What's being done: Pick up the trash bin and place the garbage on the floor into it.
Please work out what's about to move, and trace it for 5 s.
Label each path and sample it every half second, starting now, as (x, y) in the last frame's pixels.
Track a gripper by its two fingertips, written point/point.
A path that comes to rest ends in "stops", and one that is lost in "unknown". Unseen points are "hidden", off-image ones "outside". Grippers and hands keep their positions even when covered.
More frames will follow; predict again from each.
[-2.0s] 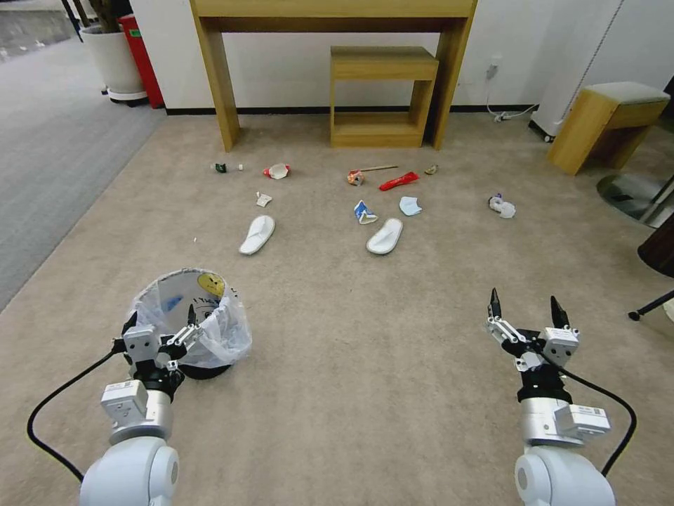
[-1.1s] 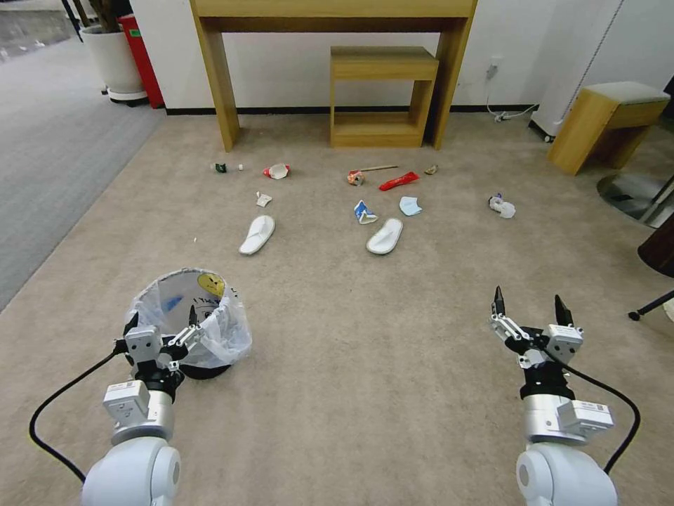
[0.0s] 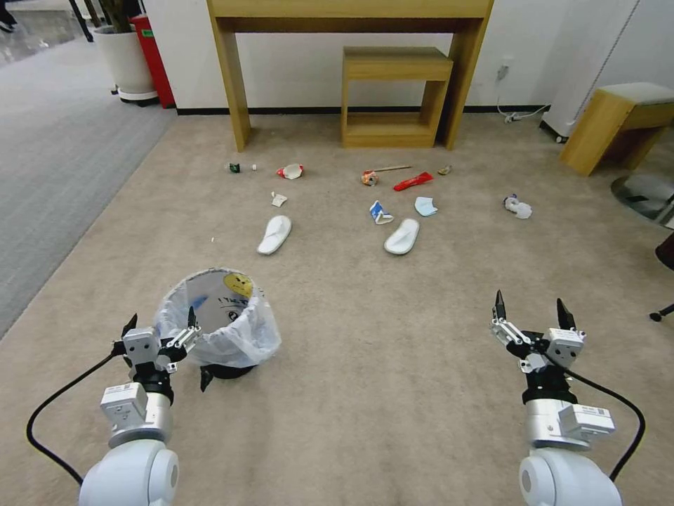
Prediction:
trash bin with plastic liner: (218, 323) (234, 322) (251, 322) (251, 333) (242, 375) (235, 401) (232, 407) stops
white slipper: (275, 235) (284, 235) (293, 234) (294, 240) (291, 259) (290, 269) stops
robot's left gripper: (138, 321)/(194, 312) (137, 322)/(194, 312) (137, 323)/(194, 314) (137, 324)/(194, 314) (139, 324)/(195, 314) (139, 324)/(194, 315) (130, 327)/(187, 316) (122, 372)/(182, 357) (116, 403)/(178, 390) (114, 413)/(174, 398) (117, 420)/(176, 405)

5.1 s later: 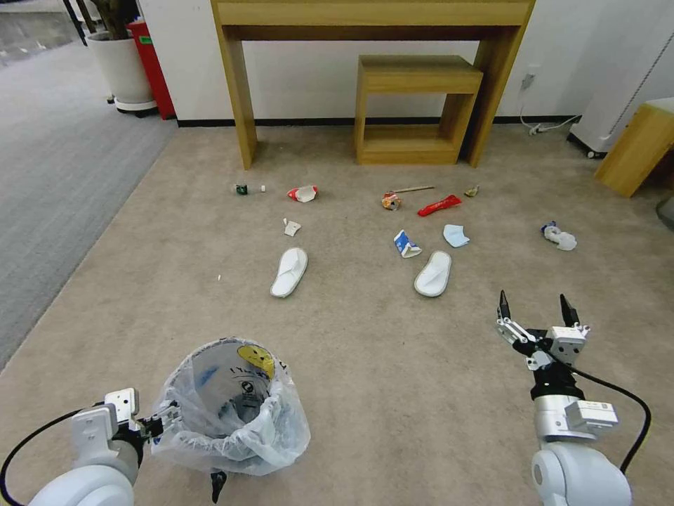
trash bin with plastic liner: (232, 407) (232, 407) (232, 407) (232, 407) (232, 407) (231, 408) (227, 410) (227, 413) (230, 416) (232, 418) (231, 421)
robot's left gripper: (118, 421)/(177, 405) (127, 423)/(183, 407) (127, 425)/(182, 409) (129, 426)/(182, 410) (132, 430)/(182, 413) (134, 433)/(182, 416) (150, 430)/(175, 421) (169, 425)/(172, 423) (176, 423)/(178, 423) (181, 420)/(182, 420) (180, 411)/(181, 411)

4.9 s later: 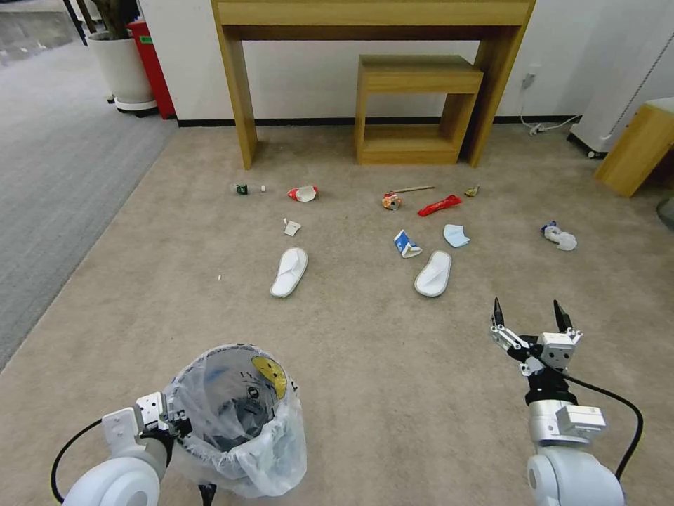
trash bin with plastic liner: (234, 420) (227, 410) (224, 395) (221, 383) (212, 385) (210, 388) (209, 388) (208, 387) stops
white slipper: (290, 272) (290, 272) (290, 272) (290, 272) (290, 272) (294, 272) (314, 272) (331, 272) (330, 272) (330, 275) (330, 283)
robot's left gripper: (182, 414)/(182, 413) (182, 397)/(182, 397) (176, 384)/(176, 384) (166, 380)/(166, 380) (154, 382)/(155, 382) (155, 386)/(155, 385) (155, 386)/(155, 386) (153, 385)/(154, 385) stops
robot's right gripper: (556, 304)/(497, 302) (557, 305)/(497, 304) (557, 307)/(498, 306) (572, 314)/(511, 309) (578, 313)/(516, 306) (574, 310)/(513, 303) (569, 309)/(509, 303) (566, 306)/(507, 300) (566, 304)/(507, 299) (562, 304)/(503, 300) (559, 305)/(501, 301)

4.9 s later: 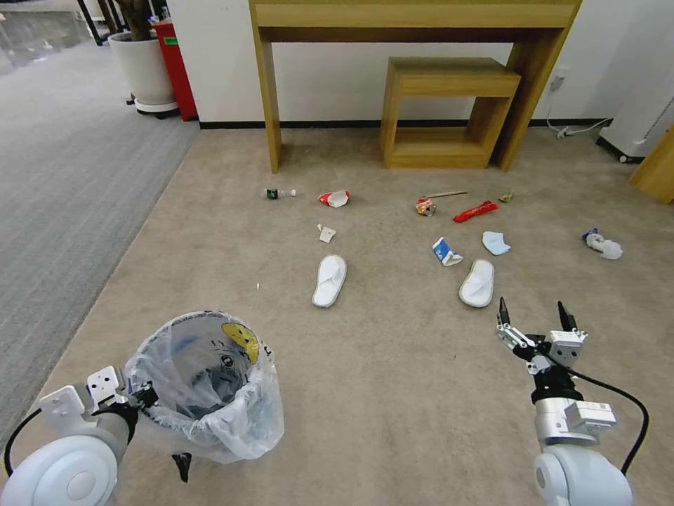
white slipper: (330, 281) (330, 289) (330, 300) (330, 312) (330, 324) (330, 335) (330, 346) (330, 355) (331, 358) stops

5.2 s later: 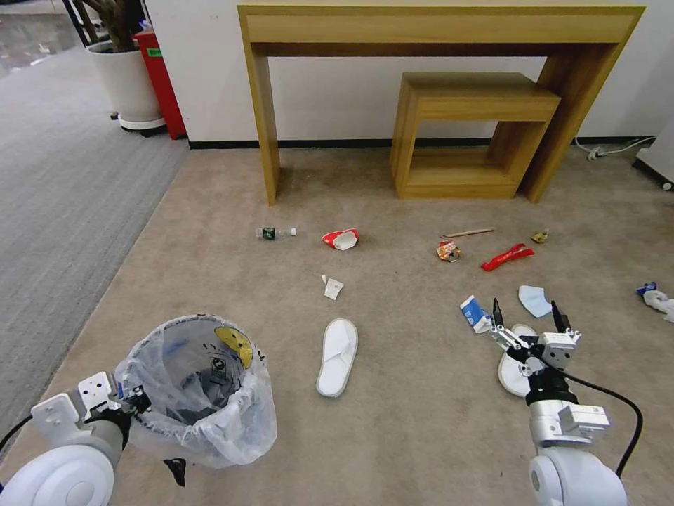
white slipper: (337, 358) (349, 358) (352, 358) (352, 359) (352, 361) (353, 366) (354, 371) stops
robot's left gripper: (141, 390)/(141, 390) (140, 390)/(140, 390) (138, 389)/(138, 389) (137, 387)/(138, 387) (137, 388)/(137, 387) (138, 389)/(138, 389) (147, 384)/(148, 384) (146, 392)/(146, 392) (141, 399)/(141, 398) (137, 401)/(137, 401) (135, 403)/(136, 403)
robot's right gripper: (554, 304)/(496, 302) (554, 305)/(495, 302) (552, 305)/(493, 304) (551, 307)/(493, 305) (549, 306)/(491, 305) (548, 306)/(491, 304) (513, 334)/(469, 324) (446, 340)/(417, 329) (409, 344)/(385, 334) (395, 356)/(372, 349) (382, 363)/(358, 356)

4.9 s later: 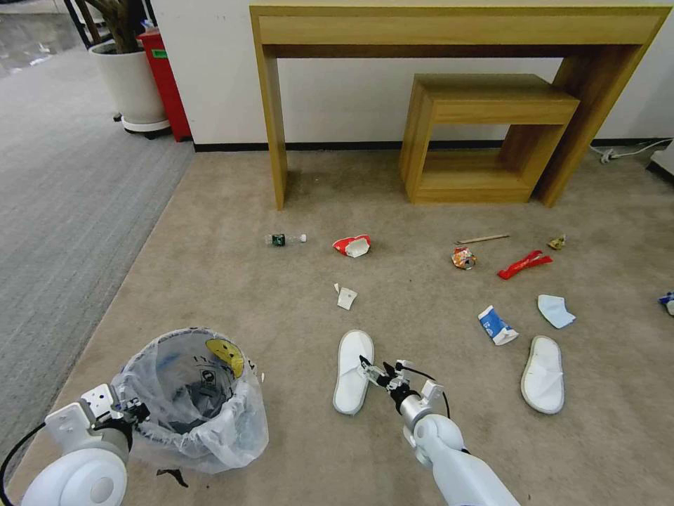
trash bin with plastic liner: (190, 401) (190, 397) (191, 397) (191, 396) (194, 394) (194, 394) (193, 393) (199, 393) (206, 396) (207, 401) (210, 403)
white slipper: (354, 372) (354, 372) (354, 372) (353, 372) (351, 374) (350, 373) (351, 356) (351, 291) (279, 266) (209, 290) (184, 315)
robot's left gripper: (135, 403)/(136, 403) (136, 400)/(136, 400) (138, 401)/(139, 400) (139, 399)/(139, 399) (142, 397)/(143, 397) (142, 397)/(142, 397) (141, 397)/(141, 397) (147, 395)/(147, 395) (152, 395)/(152, 394) stops
robot's right gripper: (383, 364)/(360, 357) (374, 363)/(350, 358) (368, 363)/(344, 359) (359, 357)/(344, 355) (358, 365)/(353, 365) (355, 362)/(352, 362) (355, 352)/(355, 352) (357, 281)/(357, 281) (298, 256)/(298, 256) (219, 282)/(219, 282) (189, 309)/(189, 309)

